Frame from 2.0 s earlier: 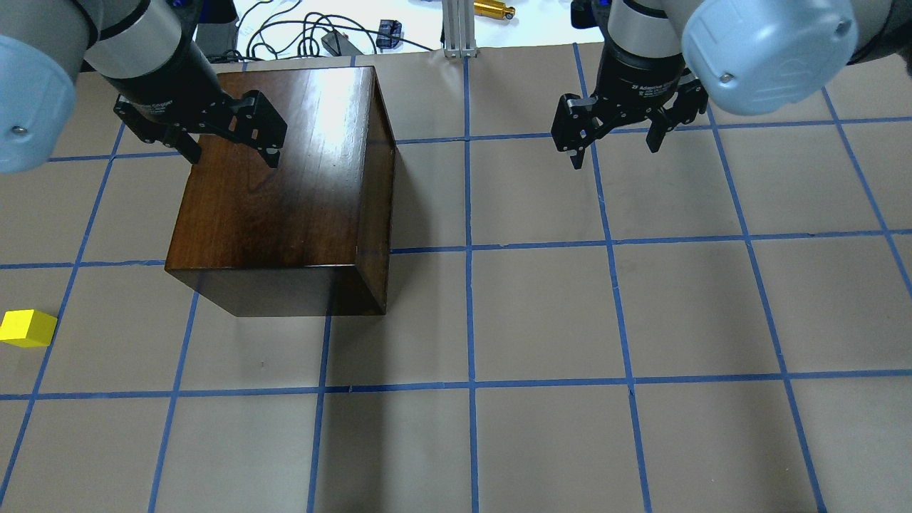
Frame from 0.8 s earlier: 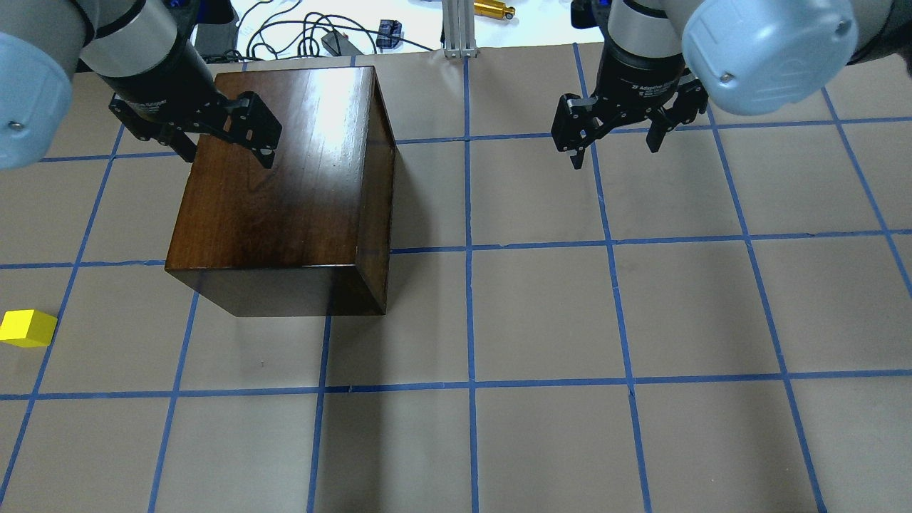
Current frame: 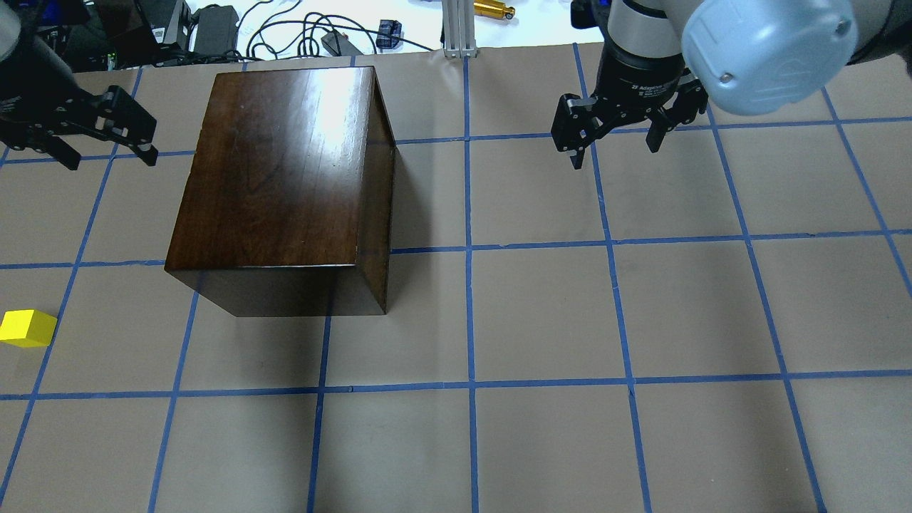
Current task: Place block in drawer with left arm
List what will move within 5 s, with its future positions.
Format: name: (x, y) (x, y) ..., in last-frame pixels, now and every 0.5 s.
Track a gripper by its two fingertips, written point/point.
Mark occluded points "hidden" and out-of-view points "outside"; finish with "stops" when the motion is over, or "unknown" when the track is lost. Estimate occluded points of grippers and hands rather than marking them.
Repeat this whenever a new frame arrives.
left gripper: (74, 167)/(152, 162) (8, 191)/(50, 184) (0, 193)/(38, 183) (24, 187)/(68, 175) (75, 183)/(115, 173) (114, 178)/(149, 166) (145, 181)/(180, 168) (158, 185)/(190, 171) (172, 195)/(199, 174) (177, 200)/(202, 175) (169, 202)/(193, 176)

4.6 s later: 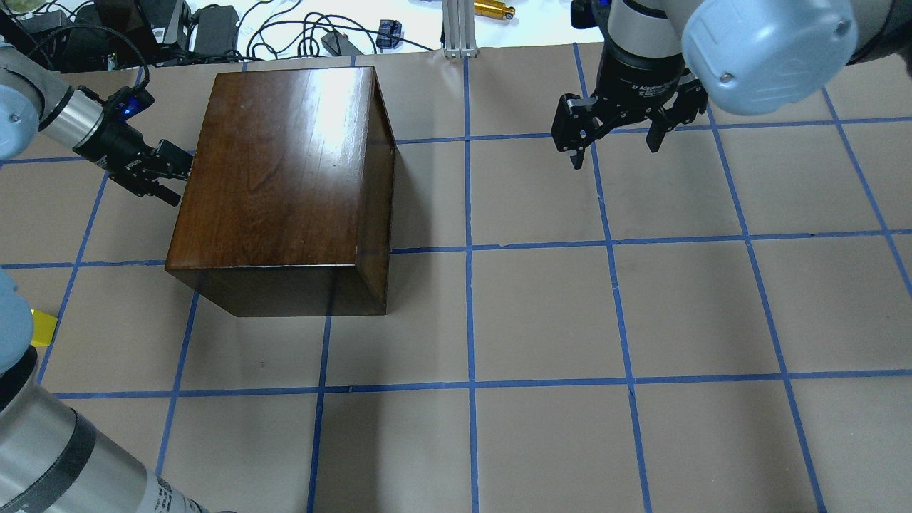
wooden drawer with metal handle: hidden hidden (241, 187) (219, 189) (194, 192) (177, 194) stops
left gripper: (178, 201)/(202, 175) (165, 203)/(190, 176) (148, 205)/(173, 178) (122, 210)/(146, 182) (94, 220)/(118, 192) (69, 222)/(94, 198) (47, 209)/(83, 190) (1, 184)/(35, 170) (0, 181)/(8, 171) (18, 172)/(62, 164) (78, 145)/(152, 139)

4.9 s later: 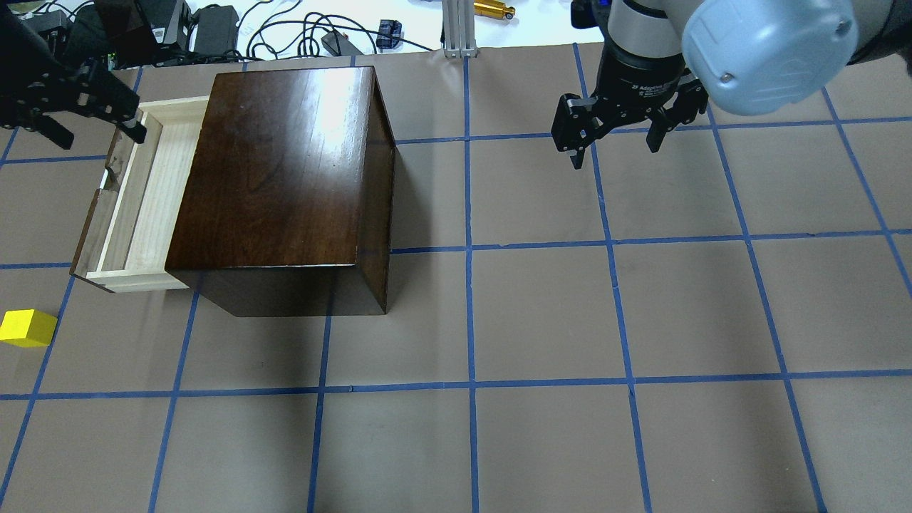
left gripper: (68, 145)/(142, 140) (122, 142)/(197, 138) (176, 139)/(252, 137) (176, 136)/(251, 136) (147, 135)/(222, 137) (47, 160)/(97, 167) (0, 185)/(23, 194) outside outside (0, 294)/(13, 258) (1, 337)/(24, 294)

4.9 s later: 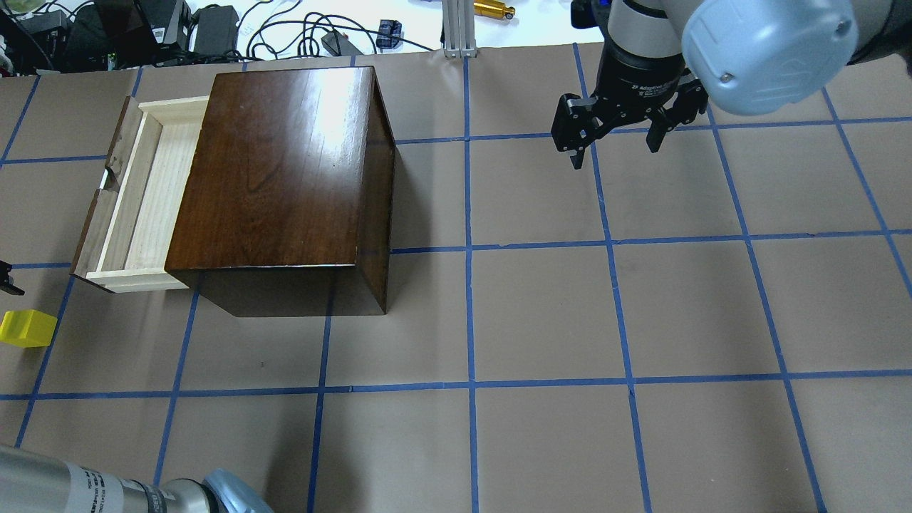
yellow block: (27, 328) (27, 328) (27, 328) (28, 328) (31, 326) (30, 325) (29, 324) hidden hidden hidden (127, 144)
left gripper: (0, 336)/(23, 294) (8, 342)/(31, 297) (16, 348)/(39, 301) (24, 352)/(44, 304) (27, 346)/(38, 305) (26, 346)/(37, 304) (24, 345)/(36, 304) outside outside outside (124, 168)/(130, 120)

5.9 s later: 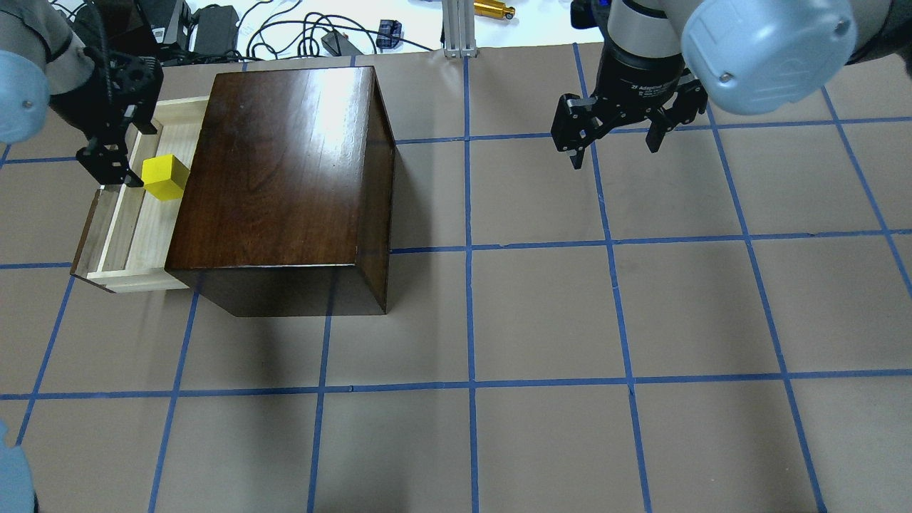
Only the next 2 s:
left gripper: (137, 184)/(151, 133) (125, 183)/(122, 135) (123, 164)/(136, 145) (164, 139)/(235, 155) (198, 147)/(274, 154)

